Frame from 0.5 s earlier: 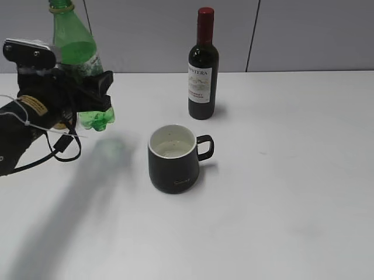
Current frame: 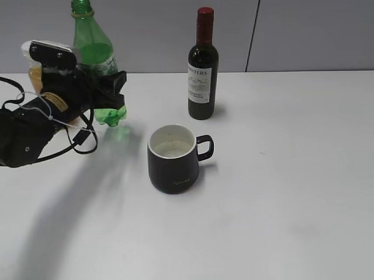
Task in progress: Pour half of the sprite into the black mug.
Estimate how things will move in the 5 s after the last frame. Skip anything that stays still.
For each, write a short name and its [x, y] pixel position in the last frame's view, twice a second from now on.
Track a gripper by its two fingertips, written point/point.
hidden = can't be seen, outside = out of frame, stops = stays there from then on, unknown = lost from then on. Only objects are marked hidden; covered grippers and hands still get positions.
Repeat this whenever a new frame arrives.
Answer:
green Sprite bottle: [98, 66] [101, 71] [105, 75] [108, 80] stops
robot's left gripper: [102, 68]/[123, 75] [108, 76]/[129, 81] [109, 80]/[129, 86] [104, 76]/[134, 84] [96, 75]/[127, 84] [78, 86]/[110, 99] [31, 87]/[65, 103] outside outside outside outside

